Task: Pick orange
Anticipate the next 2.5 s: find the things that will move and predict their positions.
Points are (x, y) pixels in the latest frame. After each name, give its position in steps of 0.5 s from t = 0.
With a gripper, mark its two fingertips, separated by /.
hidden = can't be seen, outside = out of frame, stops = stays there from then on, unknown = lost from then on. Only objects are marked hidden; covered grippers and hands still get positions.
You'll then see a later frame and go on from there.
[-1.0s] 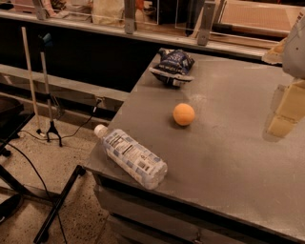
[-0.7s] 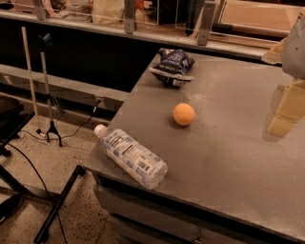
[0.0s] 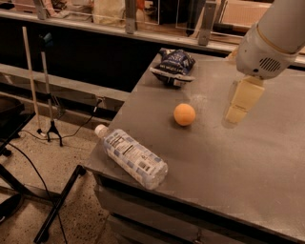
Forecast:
orange: (184, 114) (184, 114) (184, 114) (184, 113) (184, 109) (184, 105)
robot gripper: (229, 125)/(222, 64) (206, 128)/(196, 82) (191, 133)/(183, 92) (183, 135)/(179, 96) (181, 127)/(178, 97) (179, 119)/(177, 97)

